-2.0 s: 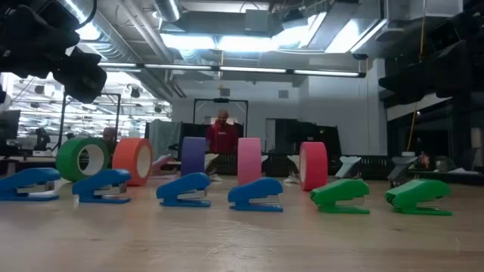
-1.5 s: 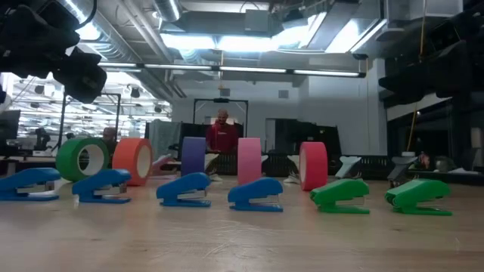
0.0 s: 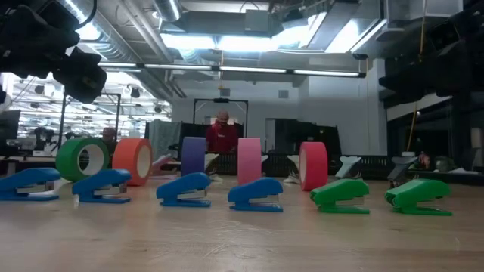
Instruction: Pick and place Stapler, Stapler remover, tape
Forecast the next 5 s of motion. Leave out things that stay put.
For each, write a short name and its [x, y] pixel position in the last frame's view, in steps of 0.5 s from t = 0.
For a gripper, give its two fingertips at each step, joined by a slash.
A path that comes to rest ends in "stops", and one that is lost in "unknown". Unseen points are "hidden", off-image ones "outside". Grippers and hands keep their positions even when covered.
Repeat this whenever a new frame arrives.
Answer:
red tape roll: [313, 166] [313, 166] [313, 166] [313, 166] [313, 166] [313, 166] [313, 166] [313, 166] [313, 166] [312, 150] [309, 112]
robot's right gripper: [398, 71]/[379, 80] [408, 69]/[388, 78] [421, 72]/[393, 81] [380, 80]/[355, 89] [344, 85]/[324, 93] [350, 80]/[318, 84] [328, 107]/[294, 98] [329, 145]/[296, 137] [327, 161]/[297, 155] [320, 149]/[305, 146] [322, 96]/[309, 95]

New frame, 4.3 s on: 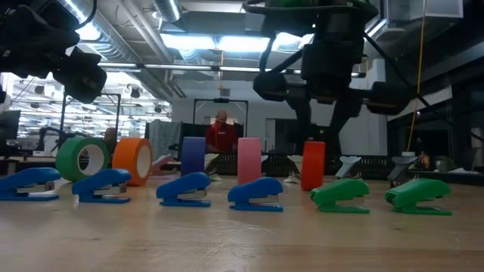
red tape roll: [313, 165] [309, 126] [308, 91] [309, 65] [322, 77] [337, 92] [353, 112] [355, 121] [360, 124] [354, 136] [353, 146]
robot's right gripper: [322, 160]/[306, 157] [320, 118]/[305, 116] [316, 67]/[308, 68] [315, 59]/[315, 60] [325, 76]/[329, 76] [339, 90]/[343, 90] [356, 110]/[362, 110] [356, 119]/[359, 119] [364, 118]/[366, 118] [355, 135]/[362, 135] [352, 143]/[360, 142]

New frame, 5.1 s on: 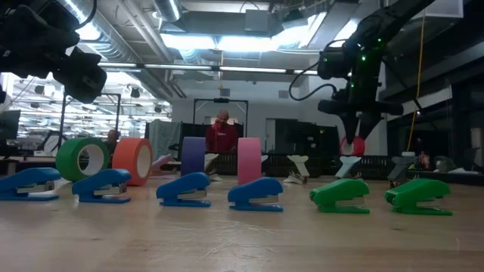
red tape roll: [352, 147] [350, 153] [352, 160] [351, 162] stops
robot's right gripper: [350, 145]/[358, 145] [347, 152]/[356, 152] [350, 158]/[359, 158] [349, 158]/[360, 159] [341, 155]/[357, 155] [330, 134]/[345, 136] [304, 117]/[319, 125] [288, 103]/[303, 112] [271, 80]/[281, 91] [264, 90]/[279, 104] [233, 54]/[249, 72]

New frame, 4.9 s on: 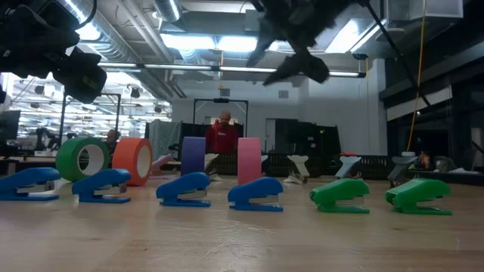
pink tape roll: [249, 162] [249, 162] [249, 162] [249, 162] [249, 162] [249, 162] [249, 162] [250, 162] [252, 162] [266, 154] [292, 118]
robot's right gripper: [244, 65]/[260, 82] [205, 45]/[224, 66] [203, 70]/[225, 90] [222, 64]/[251, 85] [230, 104]/[266, 122] [240, 126]/[276, 140] [232, 137]/[268, 150] [230, 155]/[265, 166] [238, 157]/[254, 163] [255, 153]/[271, 158] [282, 111]/[297, 114]

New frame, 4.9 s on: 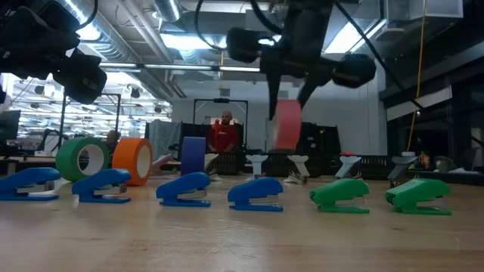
pink tape roll: [287, 125] [315, 93] [329, 89] [347, 91] [364, 101] [376, 120] [382, 138] [388, 157] [390, 164] stops
robot's right gripper: [276, 119]/[291, 123] [306, 90]/[319, 93] [322, 87]/[333, 87] [340, 92]/[350, 91] [361, 103]/[371, 101] [363, 125]/[376, 122] [359, 131]/[368, 130] [354, 118]/[360, 117] [338, 114]/[339, 114] [346, 109]/[347, 109] [351, 138]/[352, 138]

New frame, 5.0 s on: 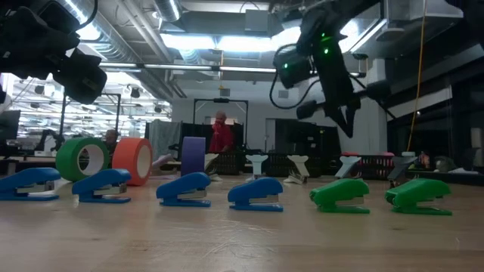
red tape roll: [349, 164] [349, 164] [348, 164] [341, 164] [326, 163] stops
pink tape roll: [389, 164] [388, 164] [386, 164] [377, 164] [365, 163] stops
black plastic basket: [371, 168] [371, 168] [370, 168] [361, 168] [348, 167] stops
robot's right gripper: [351, 138]/[352, 138] [352, 149]/[353, 149] [342, 157]/[343, 157] [330, 158]/[331, 158] [311, 157]/[312, 157] [303, 146]/[304, 146] [321, 132]/[322, 132] [321, 131]/[322, 131] [321, 131]/[322, 131] [321, 131]/[322, 131] [310, 121]/[311, 121]

